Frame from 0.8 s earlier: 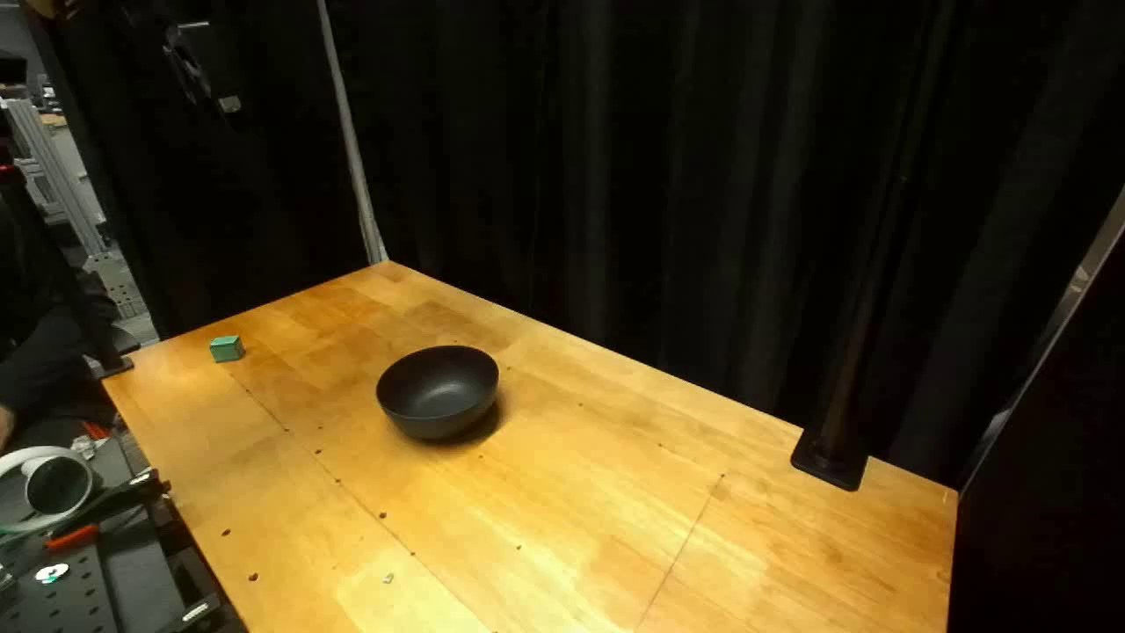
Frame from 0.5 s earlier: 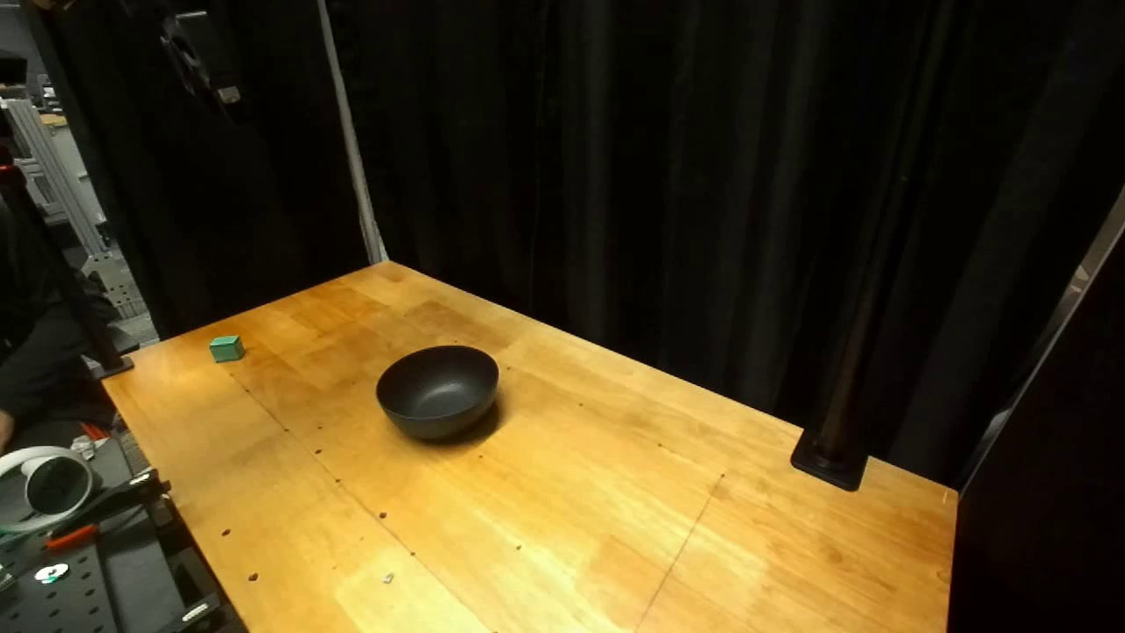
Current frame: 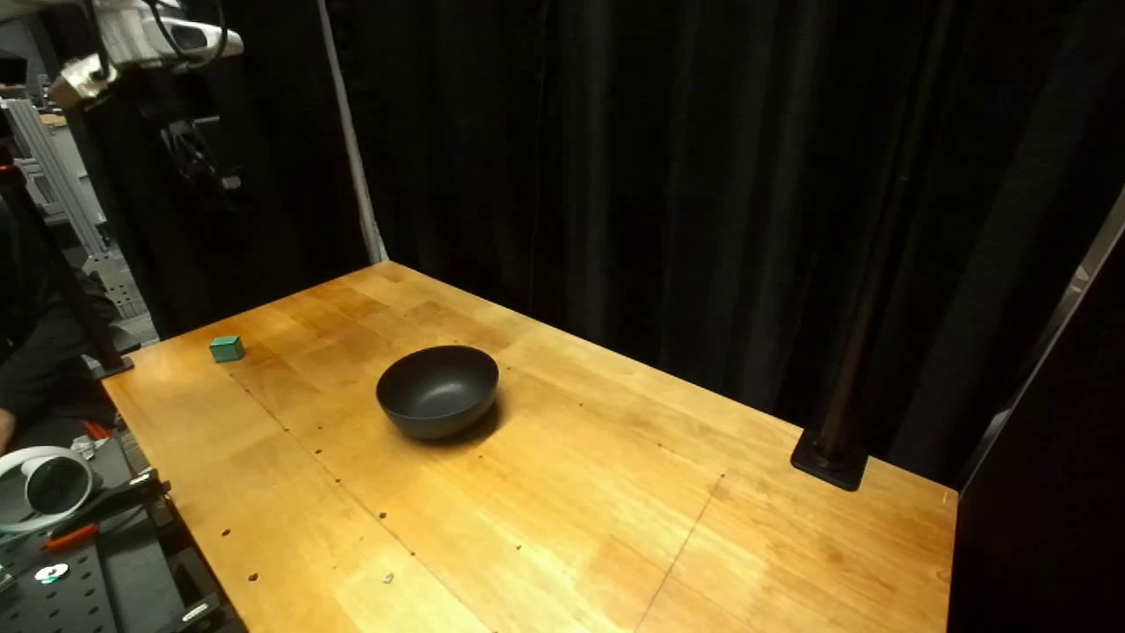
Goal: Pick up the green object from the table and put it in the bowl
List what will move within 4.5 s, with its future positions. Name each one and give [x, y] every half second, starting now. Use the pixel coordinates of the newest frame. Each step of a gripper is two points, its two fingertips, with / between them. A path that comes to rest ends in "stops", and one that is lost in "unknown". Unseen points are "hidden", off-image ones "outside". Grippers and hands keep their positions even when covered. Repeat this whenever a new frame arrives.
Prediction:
green block: [227, 348] [227, 348] [227, 348] [227, 348] [232, 346] [275, 329] [328, 301] [364, 286] [399, 338] [434, 407]
gripper: [243, 206]/[220, 206] [254, 289]/[226, 280] [245, 342]/[220, 323] [235, 352]/[213, 332] [230, 355]/[220, 346] [266, 339]/[258, 332] [329, 311]/[321, 309] [359, 290]/[354, 290] [374, 289]/[367, 291] [334, 265]/[327, 263]

